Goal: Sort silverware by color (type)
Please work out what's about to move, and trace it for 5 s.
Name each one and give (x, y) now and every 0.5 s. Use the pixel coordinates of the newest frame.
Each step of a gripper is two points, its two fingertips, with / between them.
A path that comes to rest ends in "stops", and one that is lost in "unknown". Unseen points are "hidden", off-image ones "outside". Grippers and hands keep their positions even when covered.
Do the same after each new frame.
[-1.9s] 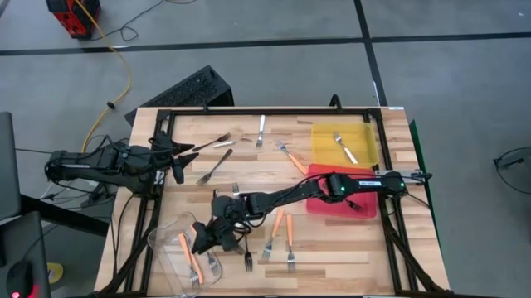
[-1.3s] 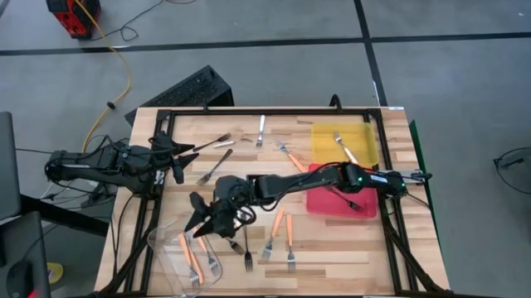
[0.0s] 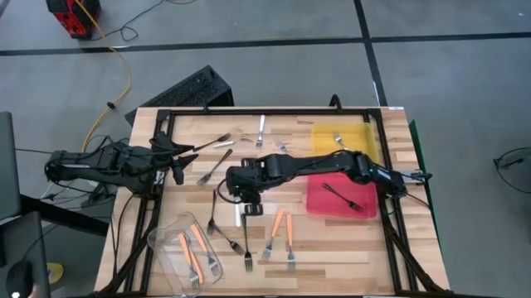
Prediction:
robot's right gripper: (243, 198)/(243, 188) (243, 212)/(237, 205) (233, 217)/(225, 213) (236, 217)/(228, 214) (237, 216)/(229, 213) (239, 216)/(230, 214) (239, 215)/(231, 213) (239, 215)/(232, 213) (236, 215)/(231, 213) (234, 221)/(229, 217) (229, 215)/(221, 207)

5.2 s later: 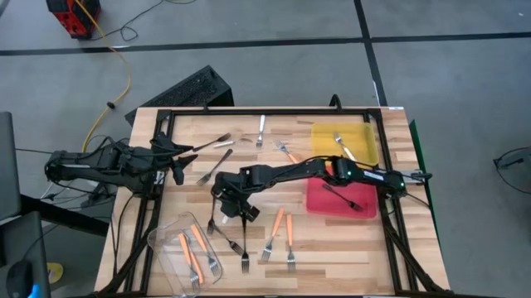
white-handled fork: (235, 204) (235, 204) (236, 204) (238, 204) (239, 204) (239, 204) (239, 204) (238, 203) (238, 202) (239, 199) (242, 195)
robot's right gripper: (231, 217)/(222, 210) (232, 217)/(224, 210) (232, 212)/(230, 209) (231, 209)/(230, 208) (231, 207)/(231, 207) (235, 213)/(228, 203) (233, 214)/(226, 204) (235, 213)/(230, 204) (235, 207)/(234, 205) (234, 201)/(233, 200) (238, 200)/(235, 193)

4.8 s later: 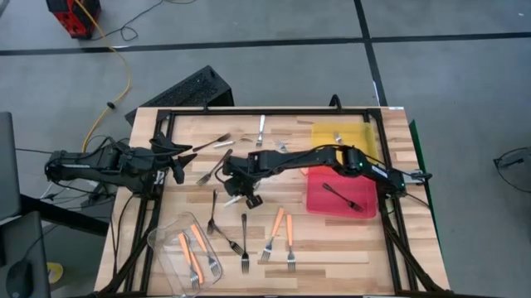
white-handled fork: (241, 195) (242, 195) (243, 195) (243, 194) (241, 192) (241, 187) (247, 165) (265, 136) (297, 117) (316, 121) (332, 126)
robot's right gripper: (235, 195)/(234, 195) (241, 203)/(236, 191) (248, 200)/(243, 190) (246, 191)/(246, 191) (248, 191)/(247, 191) (244, 188)/(244, 187) (250, 167)/(249, 167) (267, 136)/(267, 136) (307, 120)/(307, 120) (326, 128)/(327, 128) (338, 127)/(338, 127)

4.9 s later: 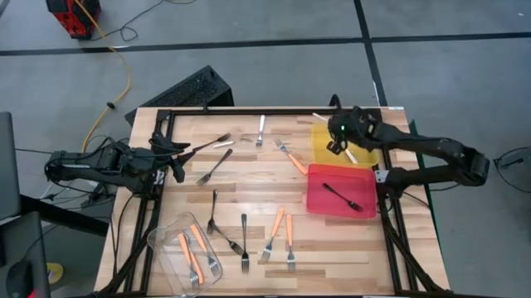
white-handled fork: (331, 124) (337, 131) (338, 139) (336, 145) (337, 144) (339, 144) (342, 143) (343, 144) (342, 145) stops
robot's right gripper: (335, 126)/(335, 126) (342, 133)/(342, 133) (342, 140)/(342, 140) (340, 147)/(340, 147) (341, 148)/(342, 148) (342, 147)/(342, 147) (345, 145)/(345, 145) (346, 150)/(346, 150) (345, 149)/(346, 148) (344, 149)/(346, 147) (342, 147)/(347, 143)

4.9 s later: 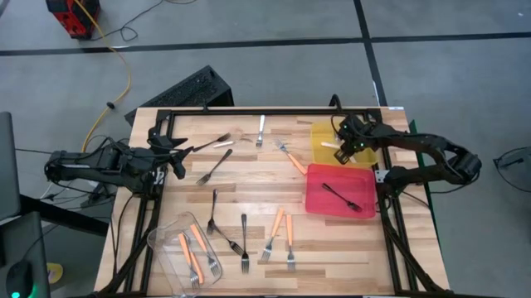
robot's right gripper: (343, 149)/(347, 145) (328, 133)/(333, 127) (296, 139)/(300, 133) (280, 154)/(284, 146) (258, 209)/(254, 201) (248, 241)/(240, 235) (249, 243)/(242, 238) (248, 244)/(240, 241) (251, 246)/(243, 243) (252, 239)/(249, 237) (252, 236)/(251, 235)

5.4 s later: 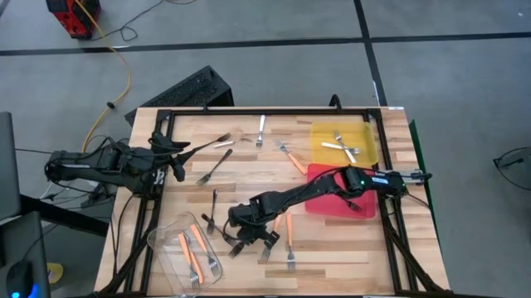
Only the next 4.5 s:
black fork: (250, 236) (252, 228) (249, 216) (247, 206) hidden hidden hidden hidden (300, 182) (315, 179)
robot's right gripper: (251, 232)/(251, 231) (252, 226)/(252, 226) (249, 217)/(249, 216) (247, 203)/(247, 202) (251, 198)/(251, 197) (253, 191)/(253, 190) (258, 187)/(258, 186) (273, 184)/(273, 183) (295, 182)/(295, 181) (317, 180)/(317, 179)

